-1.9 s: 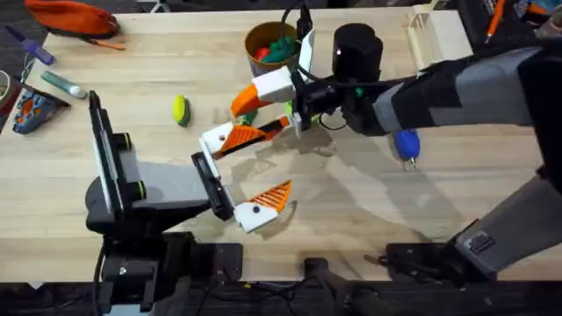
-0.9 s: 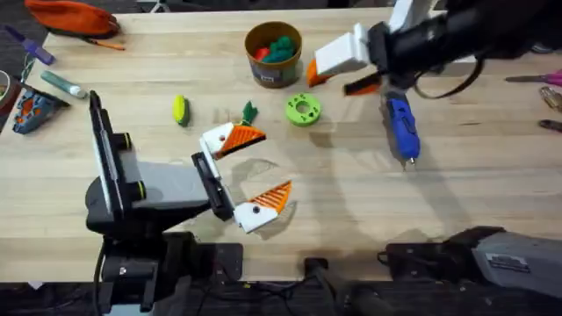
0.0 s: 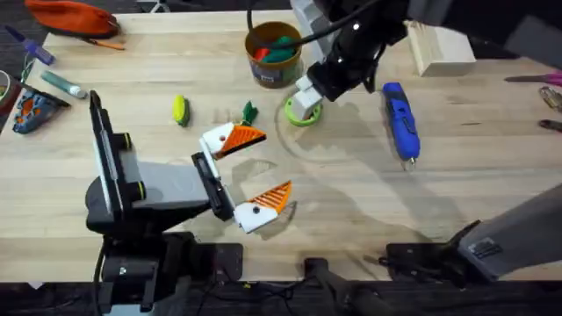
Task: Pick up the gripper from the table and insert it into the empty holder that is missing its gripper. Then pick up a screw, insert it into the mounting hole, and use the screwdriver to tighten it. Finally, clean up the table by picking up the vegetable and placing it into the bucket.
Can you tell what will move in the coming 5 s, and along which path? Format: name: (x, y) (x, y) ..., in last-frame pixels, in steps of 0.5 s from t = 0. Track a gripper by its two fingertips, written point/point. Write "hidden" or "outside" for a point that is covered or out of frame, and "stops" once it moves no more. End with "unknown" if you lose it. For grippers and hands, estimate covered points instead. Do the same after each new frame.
right gripper: (301, 117)/(325, 99) (302, 120)/(322, 103) (302, 124)/(320, 106) (303, 124)/(318, 109) (306, 122)/(316, 111) (308, 119)/(313, 113) (309, 117)/(312, 113) (309, 113)/(312, 111) (310, 105)/(312, 103) (314, 90)/(317, 88) (336, 70)/(338, 67)

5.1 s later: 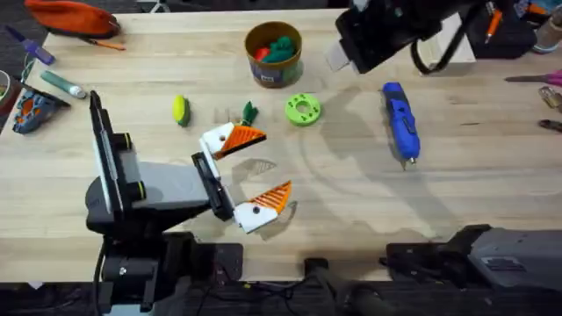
right gripper: (341, 66)/(343, 63) (313, 75)/(316, 73) (274, 97)/(277, 94) (234, 118)/(237, 115) (231, 125)/(234, 123) (228, 133)/(231, 130) (225, 140)/(227, 138) stops

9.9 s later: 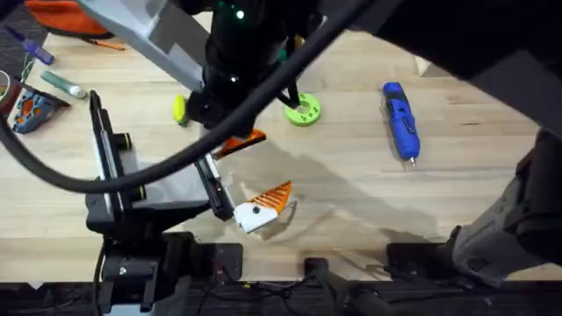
right gripper: (221, 138)/(224, 135) (221, 138)/(224, 136) (221, 139)/(224, 136) (221, 139)/(224, 137) (221, 140)/(224, 137) (221, 141)/(224, 138) (221, 141)/(224, 138) (221, 142)/(224, 138) (220, 148)/(227, 132) (219, 154)/(237, 117) (223, 129)/(247, 95)

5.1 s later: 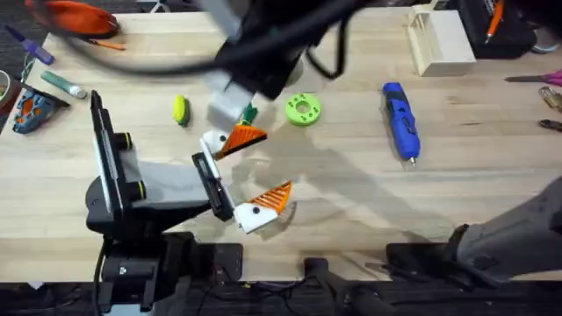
small black screw: (223, 138) (223, 138) (223, 138) (223, 138) (223, 138) (225, 143) (229, 151) (232, 159) stops
left gripper: (267, 135)/(292, 182) (267, 135)/(292, 182) (267, 135)/(292, 182) (267, 135)/(292, 182) (267, 135)/(292, 182) (269, 139)/(289, 177) (273, 145)/(285, 169) (277, 152)/(281, 160) stops
right gripper: (224, 124)/(249, 90) (263, 95)/(297, 71) (323, 82)/(367, 67) (374, 67)/(424, 63) (384, 64)/(436, 63) (385, 65)/(436, 63) (385, 65)/(436, 63) (385, 65)/(436, 63) (385, 72)/(436, 71) (388, 88)/(442, 88) (385, 97)/(436, 92)

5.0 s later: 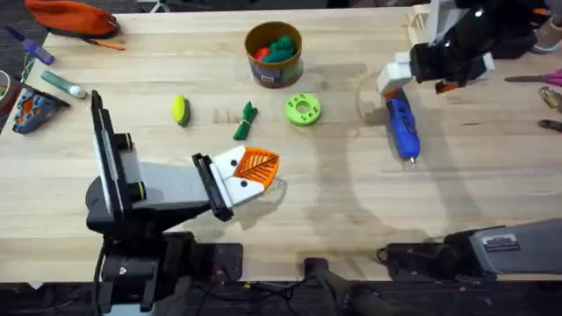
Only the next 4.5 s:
blue electric screwdriver: (401, 123) (401, 123) (401, 123) (401, 123) (401, 123) (401, 123) (401, 122) (400, 122) (401, 81) (389, 24)
right gripper: (385, 97)/(436, 92) (377, 111)/(425, 104) (376, 118)/(421, 111) (378, 120)/(419, 112) (380, 121)/(417, 114) (382, 121)/(415, 115) (386, 120)/(413, 116) (386, 119)/(413, 116) (384, 76)/(411, 74) outside

